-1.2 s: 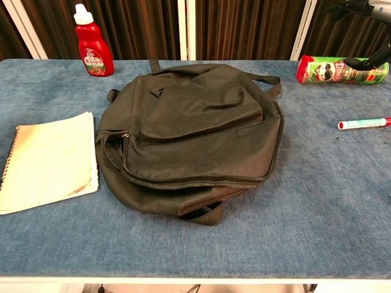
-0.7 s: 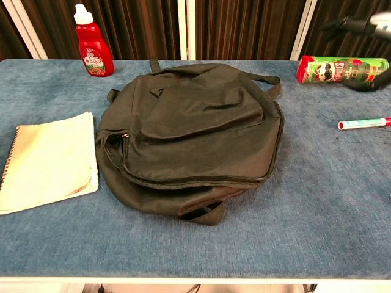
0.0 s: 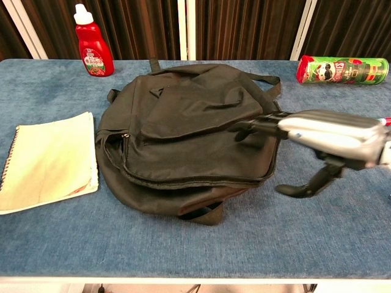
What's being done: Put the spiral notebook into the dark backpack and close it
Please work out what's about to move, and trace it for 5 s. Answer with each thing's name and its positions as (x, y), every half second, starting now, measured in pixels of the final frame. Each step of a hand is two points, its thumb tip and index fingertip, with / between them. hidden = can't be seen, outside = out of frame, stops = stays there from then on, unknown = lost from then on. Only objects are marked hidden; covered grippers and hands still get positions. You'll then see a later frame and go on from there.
tan spiral notebook: (49, 161) (49, 161) (49, 161) (49, 161) (49, 161) (49, 161) (56, 159) (73, 155) (88, 144) (95, 138) (95, 136)
dark backpack: (189, 139) (189, 139) (189, 139) (189, 135) (189, 129) (188, 123) (191, 121) (197, 117) (206, 114) stops
left robot hand: outside outside outside outside (0, 182)/(15, 137) (0, 188)/(28, 141) (9, 184)/(41, 135) (31, 178)/(64, 132) (55, 156)/(74, 120) (66, 142)/(85, 111) (65, 140)/(78, 119)
right robot hand: (276, 189)/(236, 140) (239, 173)/(212, 141) (220, 148)/(204, 132) (206, 104)/(199, 88) (199, 67)/(198, 49) (203, 54)/(202, 36) (205, 51)/(206, 33) (210, 49)/(211, 31) stops

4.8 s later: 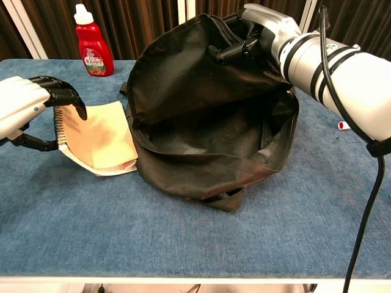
tan spiral notebook: (95, 137) (93, 129) (78, 108) (54, 101) (103, 109) (158, 112) (183, 112) (172, 120) (170, 128) (171, 132) hidden
dark backpack: (208, 114) (209, 114) (207, 112) (201, 103) (186, 98) (180, 95) (178, 96) (180, 99) (183, 106) (188, 130) (189, 133)
left robot hand: (67, 143)/(84, 118) (61, 134)/(65, 118) (52, 125)/(41, 112) outside (52, 124)/(64, 109) (102, 126)/(105, 111) (145, 126)/(142, 114) (139, 136)/(150, 104) (82, 134)/(84, 79) outside outside
right robot hand: (210, 49)/(211, 32) (211, 49)/(213, 32) (207, 45)/(209, 28) (187, 26)/(188, 11) (156, 9)/(158, 3) (145, 1)/(149, 0) (142, 0)/(147, 0) (148, 4)/(151, 0) (163, 19)/(167, 0) (187, 119)/(169, 63) (318, 60)/(310, 15)

